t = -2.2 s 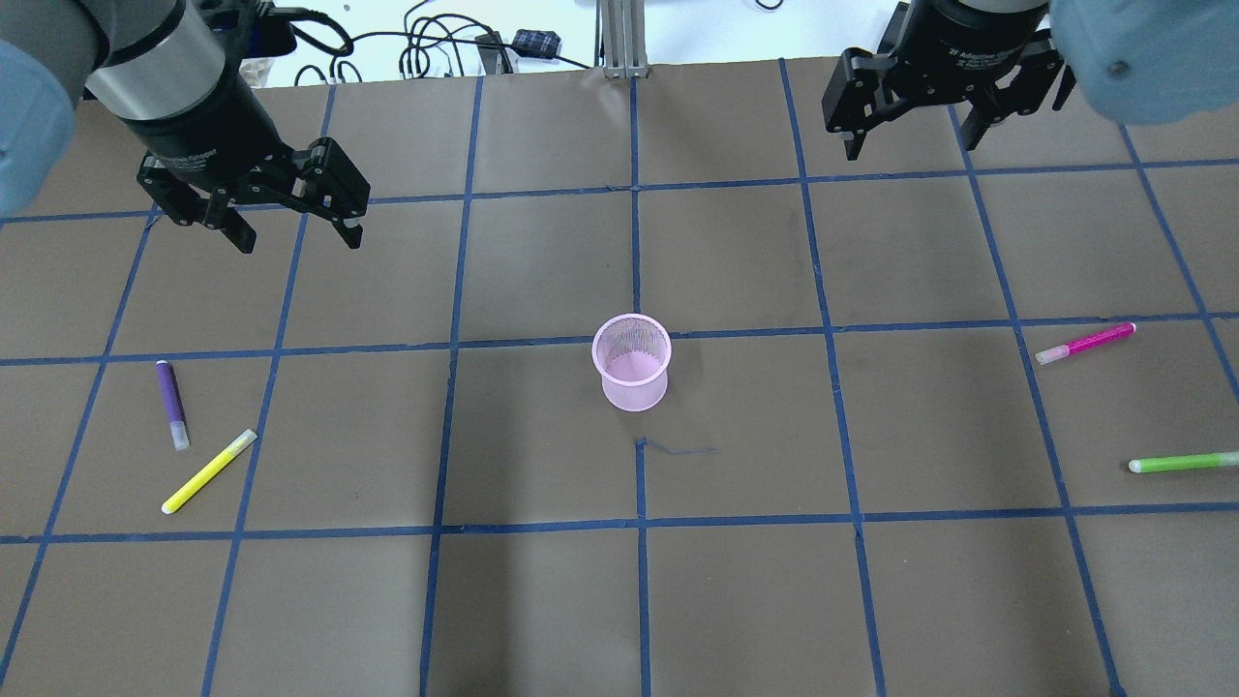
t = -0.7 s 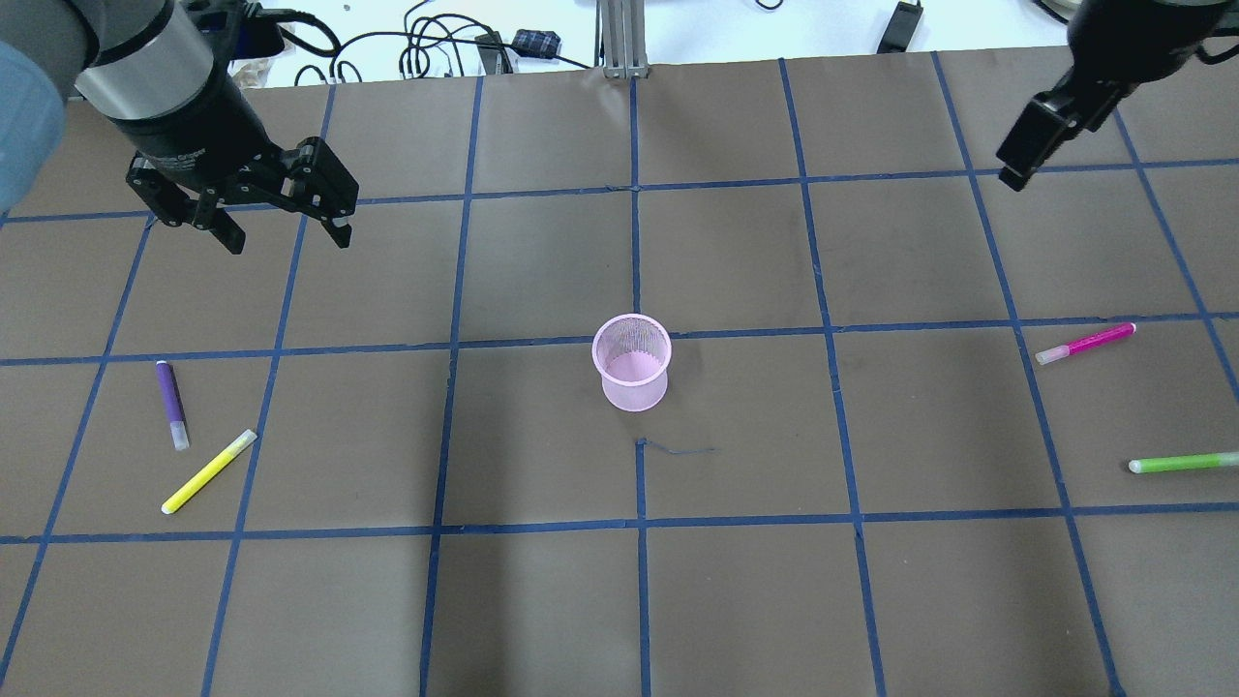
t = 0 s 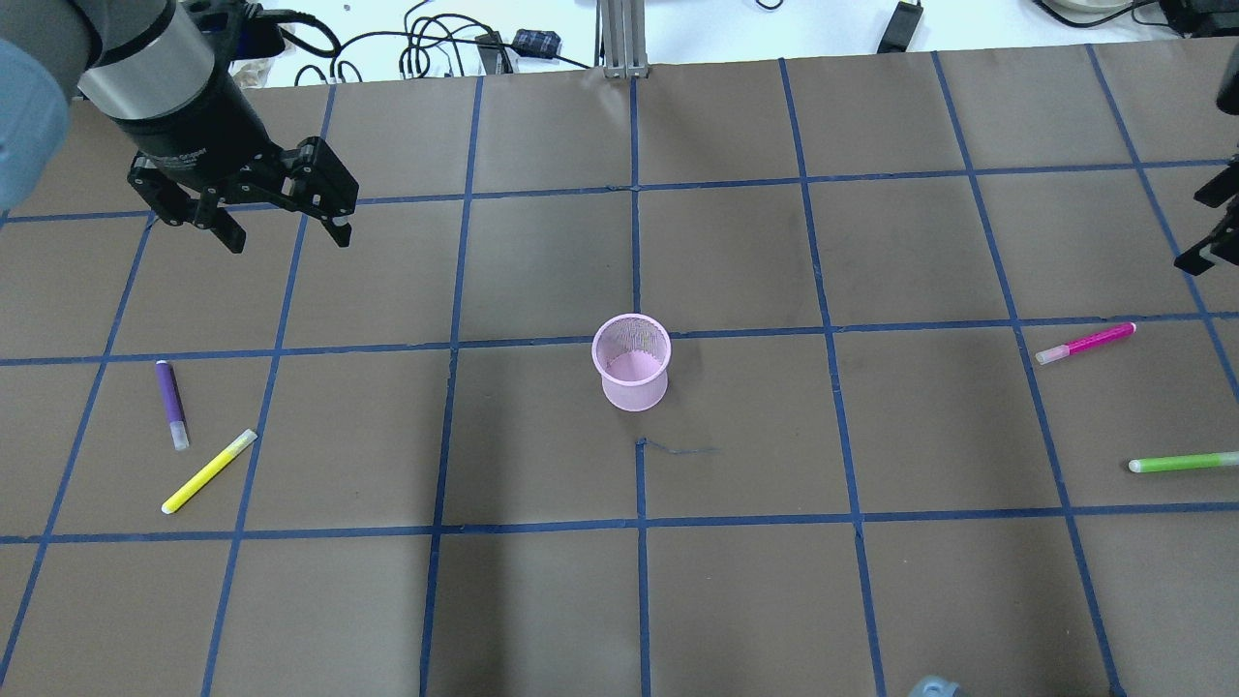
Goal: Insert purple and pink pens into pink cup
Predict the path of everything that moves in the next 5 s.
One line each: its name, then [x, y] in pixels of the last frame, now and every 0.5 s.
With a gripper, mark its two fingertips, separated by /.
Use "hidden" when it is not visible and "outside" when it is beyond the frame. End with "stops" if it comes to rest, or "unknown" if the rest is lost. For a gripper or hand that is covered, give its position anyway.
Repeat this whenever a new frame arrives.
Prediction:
purple pen: [172, 405] [172, 405] [172, 405] [172, 405] [172, 405] [172, 405] [172, 405] [172, 405] [168, 399] [160, 389] [155, 361]
pink pen: [1086, 343] [1086, 343] [1086, 343] [1086, 343] [1086, 343] [1085, 341] [1084, 339] [1080, 316] [995, 290] [854, 263] hidden
robot's left gripper: [248, 246]/[344, 240] [202, 247]/[297, 234] [59, 280]/[150, 247] [72, 321]/[154, 293] [105, 354]/[178, 326] [114, 374]/[180, 344] [127, 384]/[188, 355] [142, 384]/[185, 363] [155, 384]/[181, 371] [157, 377]/[168, 371] [113, 318]/[127, 312]
robot's right gripper: [1191, 273]/[1206, 210] [1205, 330]/[1195, 265] [1167, 355]/[1139, 290] [1138, 346]/[1107, 285] [1129, 346]/[1096, 291] [1122, 345]/[1095, 300] [1111, 336]/[1098, 313] [1113, 321]/[1107, 310] [1064, 272]/[1059, 260] [910, 254]/[907, 241] [772, 282]/[771, 268]

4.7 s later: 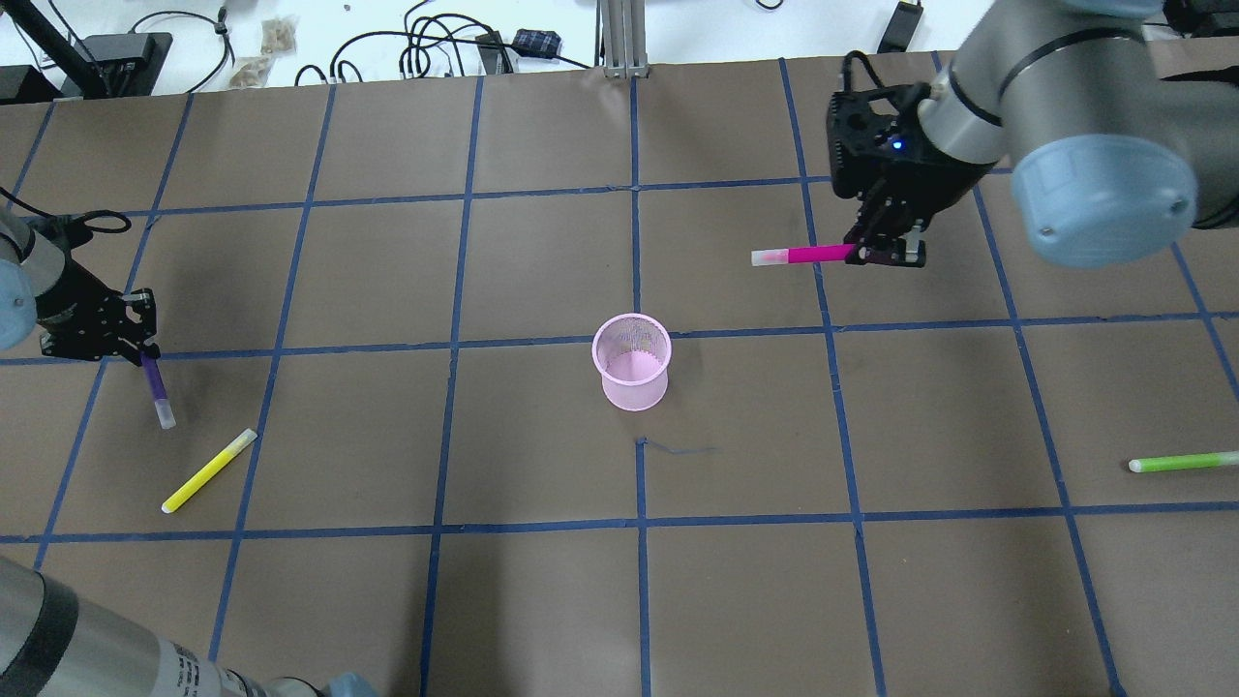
purple pen: [157, 385] [154, 349] [151, 313] [189, 284] [263, 261] [341, 241] [484, 255] [565, 280] [589, 303] [611, 326] [623, 343]
pink pen: [807, 254] hidden hidden hidden hidden [641, 354] stops
robot's left gripper: [144, 361]/[157, 355] [114, 294]/[127, 288] [137, 261]/[151, 257] [143, 262]/[157, 257] [178, 242]/[192, 237] [324, 204]/[337, 198] [464, 207]/[477, 200] [535, 240]/[548, 233] [568, 258]/[581, 251] [580, 285]/[593, 278] [593, 302]/[606, 296]
robot's right gripper: [854, 260]/[852, 246] [749, 293]/[748, 279] [705, 314]/[701, 301] [688, 319]/[681, 299] [717, 287]/[705, 210] [844, 229]/[858, 151] [860, 209]/[912, 144] [832, 178]/[920, 139] [819, 169]/[921, 153] [830, 171]/[935, 158] [821, 183]/[924, 169]

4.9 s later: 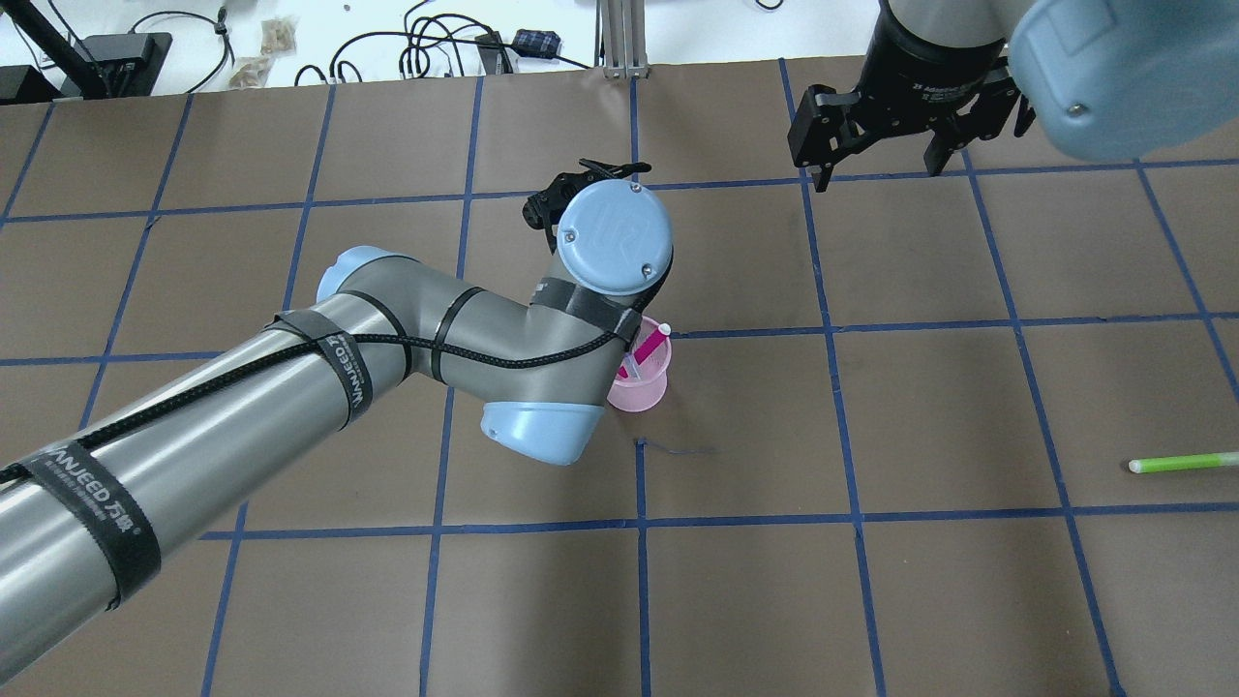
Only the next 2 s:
robot's left gripper: [592, 301]/[605, 295] [579, 316]/[624, 296] [557, 309]/[627, 278] [476, 253]/[552, 228] [349, 233]/[434, 217]

